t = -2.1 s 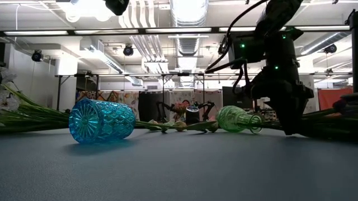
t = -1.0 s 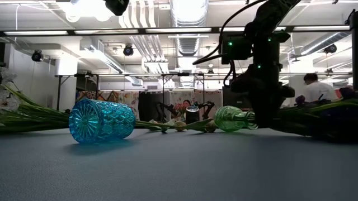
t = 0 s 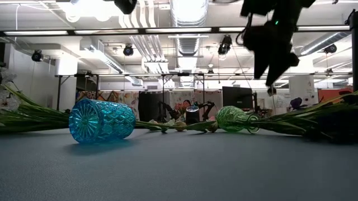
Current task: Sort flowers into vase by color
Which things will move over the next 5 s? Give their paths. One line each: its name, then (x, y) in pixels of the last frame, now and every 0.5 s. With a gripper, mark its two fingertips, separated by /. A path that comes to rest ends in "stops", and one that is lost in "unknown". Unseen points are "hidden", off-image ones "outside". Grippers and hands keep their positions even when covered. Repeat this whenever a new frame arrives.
robot's left gripper: outside (187, 9)/outside (215, 75)/(209, 76) (242, 91)/(229, 101) (254, 103)/(240, 114) (254, 105)/(241, 117) (252, 119)/(239, 130) (250, 121)/(242, 128) (251, 121)/(244, 127) (251, 115)/(246, 120) (251, 115)/(246, 119)
robot's right gripper: (257, 78)/(267, 85) (265, 41)/(268, 54) (272, 21)/(273, 37) (274, 19)/(274, 36) (278, 20)/(278, 37) (280, 21)/(279, 37) (279, 23)/(278, 38) (279, 23)/(278, 38) (279, 22)/(278, 38) (284, 12)/(283, 29) (290, 24)/(293, 40)

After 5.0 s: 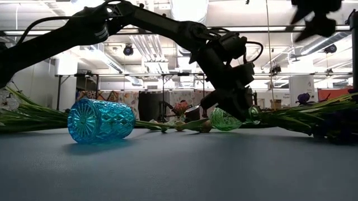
purple flower bouquet: (318, 117) (318, 117) (318, 118) (319, 118) (321, 118) (321, 110) (319, 94) (318, 82) (320, 92) (321, 109) (321, 110)
robot's left gripper: (251, 115)/(246, 119) (251, 114)/(246, 119) (251, 114)/(245, 119) (250, 116)/(244, 121) (253, 115)/(248, 120) (254, 113)/(249, 117) (257, 113)/(253, 116) (261, 106)/(256, 110) (259, 105)/(255, 108) (254, 107)/(250, 110) (253, 107)/(249, 110)
robot's right gripper: (290, 24)/(293, 40) (286, 75)/(296, 88) (285, 107)/(294, 114) (285, 119)/(292, 122) (289, 117)/(292, 119) (290, 108)/(291, 109) (288, 89)/(289, 90) (283, 86)/(284, 88) (280, 78)/(284, 85) (276, 57)/(280, 68) (283, 86)/(289, 93)

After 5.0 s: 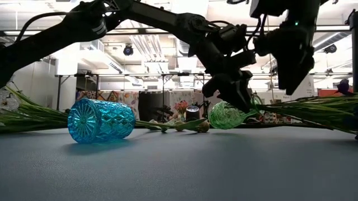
green glass vase: (232, 113) (232, 113) (232, 113) (235, 111) (238, 109) (240, 107) (239, 108) (240, 104) (241, 100) (240, 95) (235, 94)
purple flower bouquet: (321, 110) (321, 112) (321, 112) (322, 106) (323, 100) (323, 94) (323, 90) (322, 84) (321, 76) (319, 61) (315, 57)
robot's left gripper: (253, 107)/(249, 110) (252, 108)/(249, 111) (253, 108)/(249, 111) (254, 108)/(250, 110) (257, 108)/(253, 110) (263, 102)/(259, 104) (264, 102)/(259, 104) (263, 103)/(258, 104) (261, 98)/(257, 99) (261, 93)/(256, 93) (250, 97)/(245, 96)
robot's right gripper: (283, 86)/(289, 93) (288, 107)/(293, 109) (281, 100)/(289, 104) (286, 122)/(292, 122) (295, 114)/(298, 115) (303, 96)/(304, 98) (308, 90)/(308, 92) (294, 98)/(295, 100) (288, 86)/(289, 92) (284, 72)/(288, 81) (264, 55)/(268, 65)

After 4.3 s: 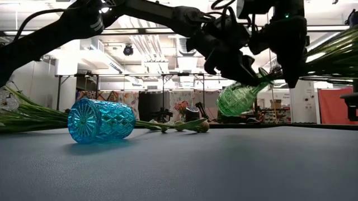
green glass vase: (242, 95) (237, 94) (233, 93) (229, 90) (219, 59) (207, 20) (202, 4) (208, 8) (218, 16) (223, 15) (224, 16)
purple flower bouquet: (320, 63) (317, 59) (313, 55) (308, 47) (258, 17) hidden hidden hidden hidden hidden hidden
robot's left gripper: (261, 95)/(257, 96) (259, 87)/(255, 87) (248, 89)/(243, 89) (247, 79)/(241, 77) (234, 44)/(227, 42) (213, 2)/(205, 0) outside outside outside outside outside
robot's right gripper: (287, 76)/(290, 84) (277, 67)/(280, 76) (254, 28)/(259, 41) outside/(265, 8) outside outside outside outside outside outside outside

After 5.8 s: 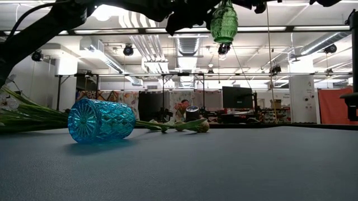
green glass vase: (224, 20) (226, 20) (232, 42) (242, 75) (249, 90) (247, 97) (247, 98) (248, 102) (247, 107) (238, 109) (228, 107)
purple flower bouquet: hidden (226, 0) (230, 3) (238, 13) (242, 29) (242, 37) (242, 39) (240, 42) (237, 47) (231, 48) (222, 46)
robot's left gripper: (228, 6)/outside (218, 24)/(208, 13) (193, 31)/(185, 19) (176, 7)/outside (168, 22)/(169, 12) (168, 6)/outside outside (138, 36)/(139, 21) (140, 39)/(143, 27) stops
robot's right gripper: outside outside (223, 22)/(227, 26) (236, 53)/(240, 56) (242, 73)/(248, 75) (238, 79)/(244, 81) (240, 78)/(245, 80) (239, 78)/(244, 80) (239, 87)/(244, 89) (230, 92)/(236, 94) (220, 91)/(225, 92)

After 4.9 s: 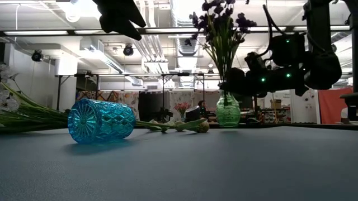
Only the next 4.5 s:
purple flower bouquet: (222, 45) (220, 51) (225, 49) (229, 48) stops
robot's left gripper: (141, 38)/(144, 27) (141, 38)/(144, 27) (141, 38)/(144, 27) (141, 38)/(144, 27) (141, 43)/(145, 31) (124, 65)/(133, 54) (98, 86)/(115, 69) (97, 104)/(116, 93) (100, 113)/(117, 109) (102, 122)/(118, 123)
robot's right gripper: (221, 88)/(226, 90) (220, 96)/(225, 97) (220, 98)/(227, 99) (222, 99)/(229, 100) (224, 98)/(233, 100) (230, 101)/(239, 104) (233, 89)/(240, 93) stops

